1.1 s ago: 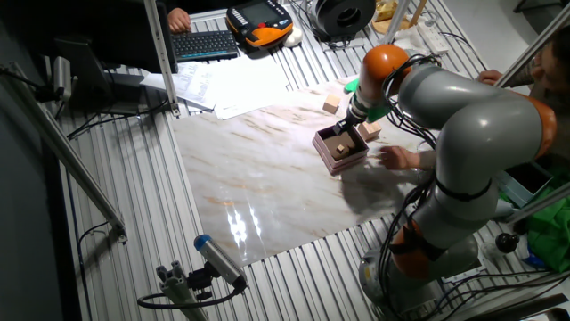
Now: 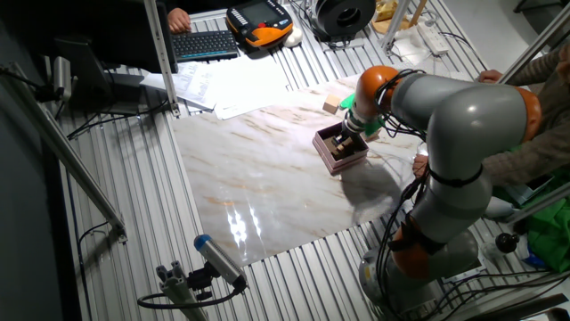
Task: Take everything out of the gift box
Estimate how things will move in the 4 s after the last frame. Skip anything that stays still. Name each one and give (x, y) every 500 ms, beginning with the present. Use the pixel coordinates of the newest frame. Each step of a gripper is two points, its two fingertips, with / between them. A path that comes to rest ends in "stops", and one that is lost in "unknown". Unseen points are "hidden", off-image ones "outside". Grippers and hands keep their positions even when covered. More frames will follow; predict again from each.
small wooden cube: (341, 149) (341, 149) (341, 149) (340, 150) (342, 145) (343, 140) (348, 133) (357, 120) (363, 113)
gripper: (334, 145)/(344, 137) (331, 150)/(343, 141) (333, 150)/(342, 144) (333, 152)/(342, 145) (335, 151)/(341, 145) (337, 146)/(341, 143) (343, 135)/(346, 132) (353, 123)/(357, 119) (361, 118)/(367, 113)

